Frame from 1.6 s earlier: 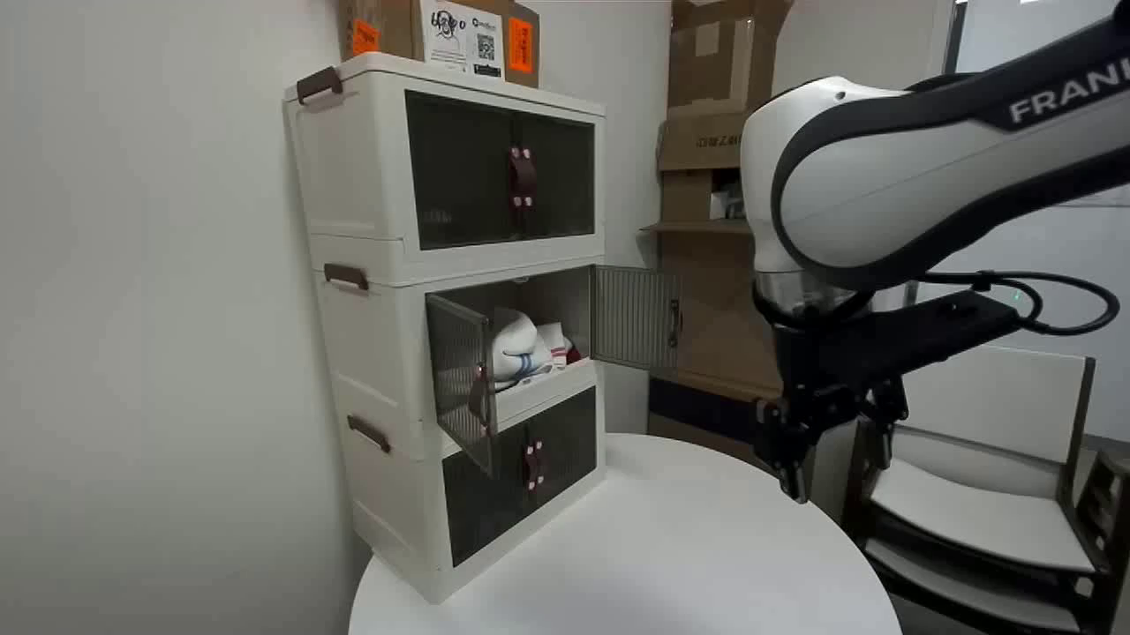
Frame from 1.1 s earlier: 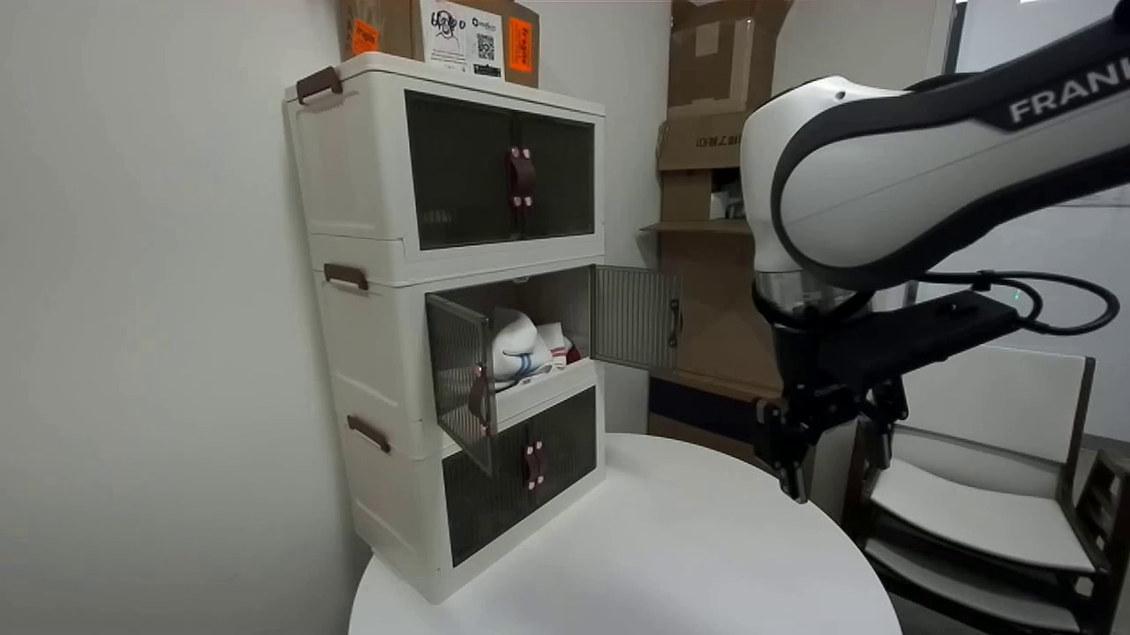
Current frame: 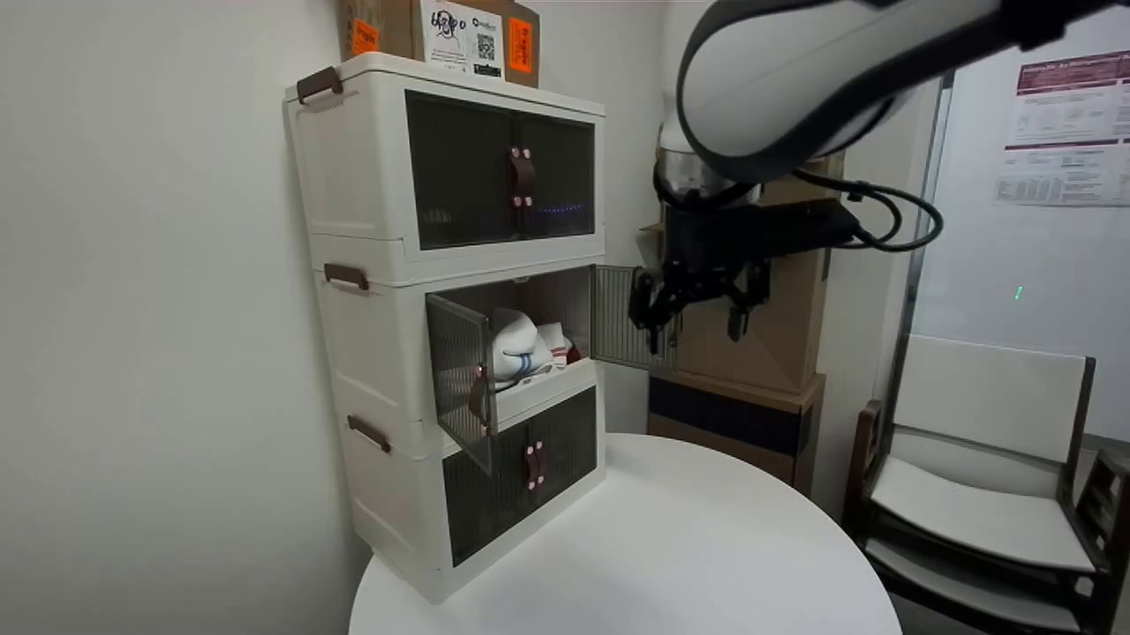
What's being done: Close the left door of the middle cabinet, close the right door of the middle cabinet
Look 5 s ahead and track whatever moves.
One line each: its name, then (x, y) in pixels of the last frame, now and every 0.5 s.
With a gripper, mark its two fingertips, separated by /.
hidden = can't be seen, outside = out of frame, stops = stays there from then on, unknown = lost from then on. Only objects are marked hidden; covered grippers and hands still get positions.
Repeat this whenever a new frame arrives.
left-hinged ribbed translucent cabinet door: (461, 377) (461, 377) (461, 377) (461, 377) (463, 377) (481, 372) (493, 363) (496, 356) stops
gripper: (732, 338)/(661, 354) (647, 306)/(580, 318) (580, 297)/(510, 307) (526, 324)/(453, 332) (518, 339)/(450, 351) (545, 318)/(483, 336) (576, 307)/(516, 324) (605, 293)/(547, 299) (602, 332)/(537, 341) (626, 348)/(571, 376) (585, 340)/(532, 368)

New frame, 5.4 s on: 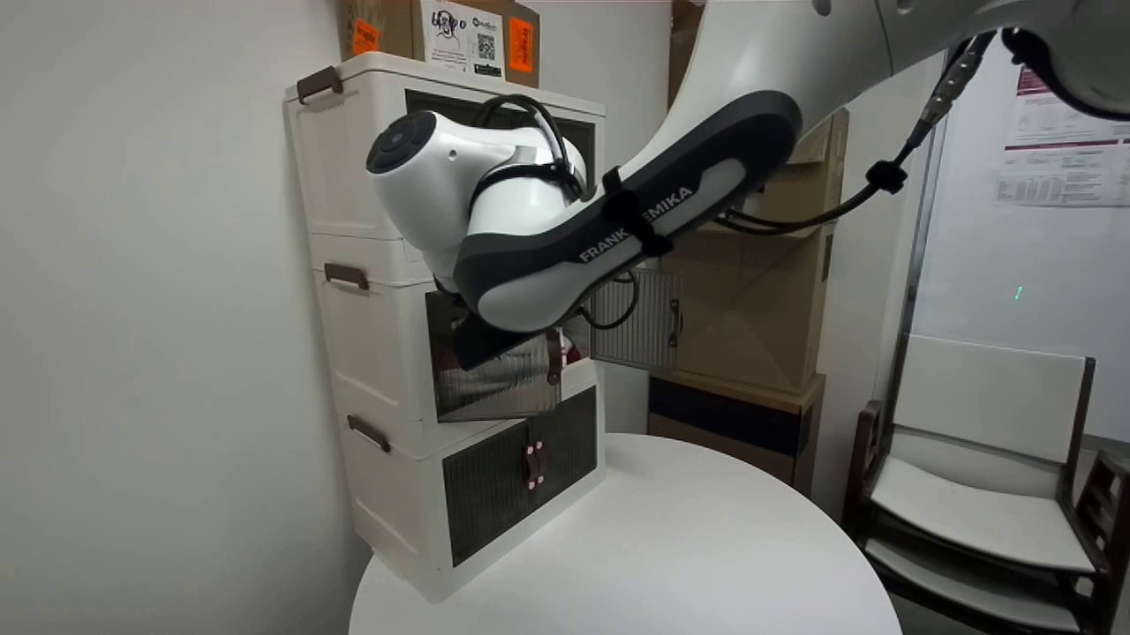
gripper: (552, 326)/(498, 353) (530, 307)/(480, 331) (528, 308)/(483, 333) (548, 317)/(501, 341) (629, 344)/(578, 373) (724, 305)/(670, 337) (752, 288)/(698, 319) (762, 285)/(712, 319) (790, 260)/(754, 292) (765, 263)/(739, 288) (711, 263)/(684, 284)

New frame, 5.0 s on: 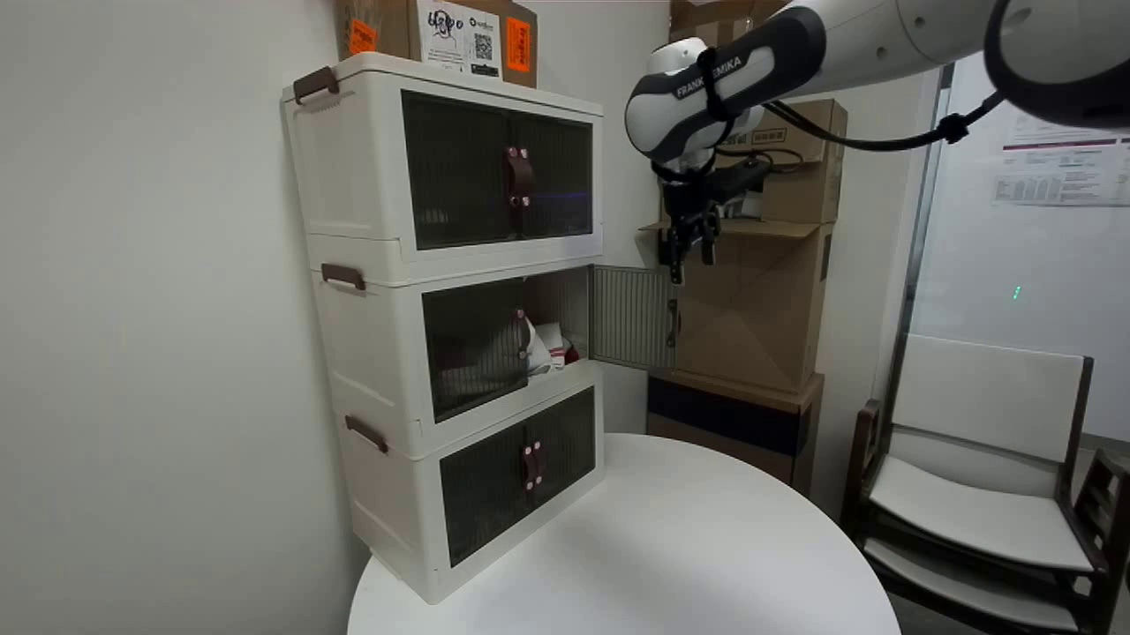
right-hinged ribbed translucent cabinet door: (636, 317) (636, 317) (636, 317) (631, 319) (622, 323) (614, 325) (603, 326) (586, 326) (572, 326) stops
gripper: (711, 263)/(684, 284) (683, 262)/(656, 281) (675, 271)/(649, 290) (662, 279)/(641, 298) (646, 279)/(631, 295) (642, 284)/(630, 300) (626, 295)/(614, 311) (589, 290)/(575, 307) (566, 286)/(546, 304) (559, 288)/(529, 304) (555, 291)/(519, 304)

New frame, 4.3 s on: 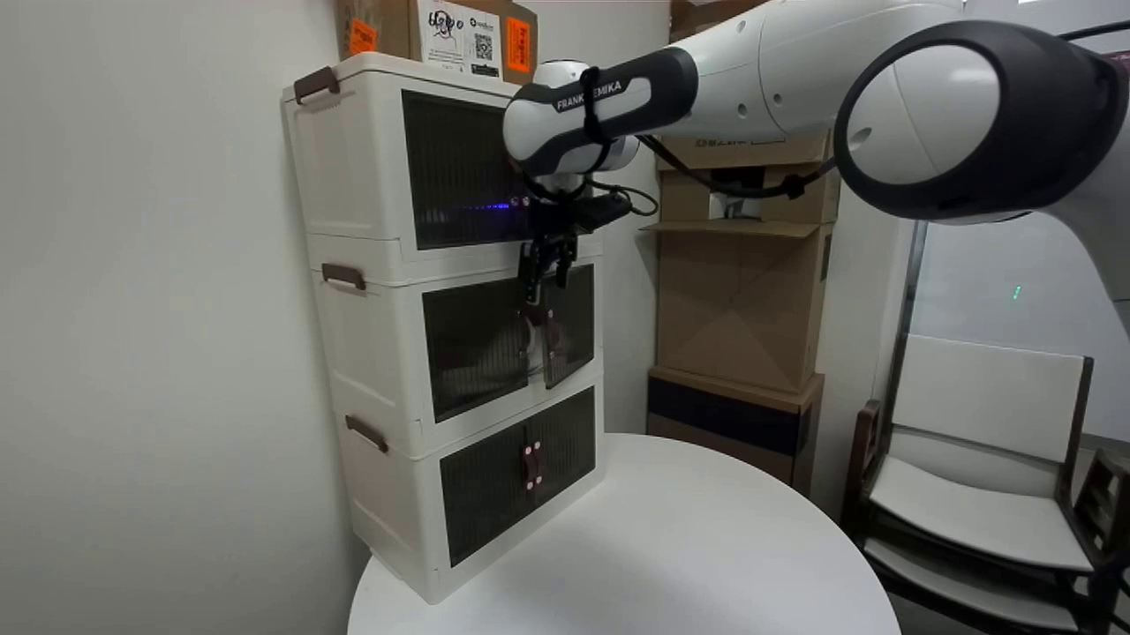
gripper: (562, 287)/(536, 304) (555, 290)/(520, 304) (553, 291)/(515, 304) (554, 291)/(516, 304) (555, 291)/(517, 304) (559, 285)/(524, 298) (575, 296)/(538, 307) (591, 311)/(553, 321) (566, 309)/(528, 316) (534, 300)/(501, 311) (528, 301)/(497, 315)

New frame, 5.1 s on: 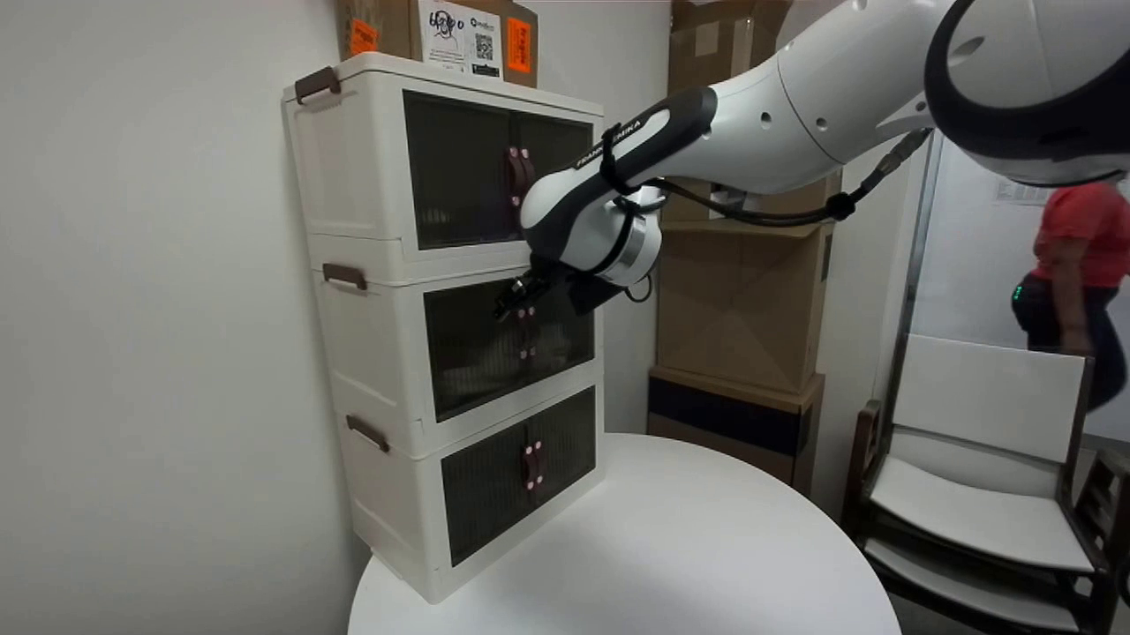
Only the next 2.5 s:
gripper: (527, 302)/(497, 318) (526, 303)/(496, 320) (528, 305)/(498, 322) (550, 322)/(518, 340) (535, 345)/(498, 364) (553, 349)/(510, 367)

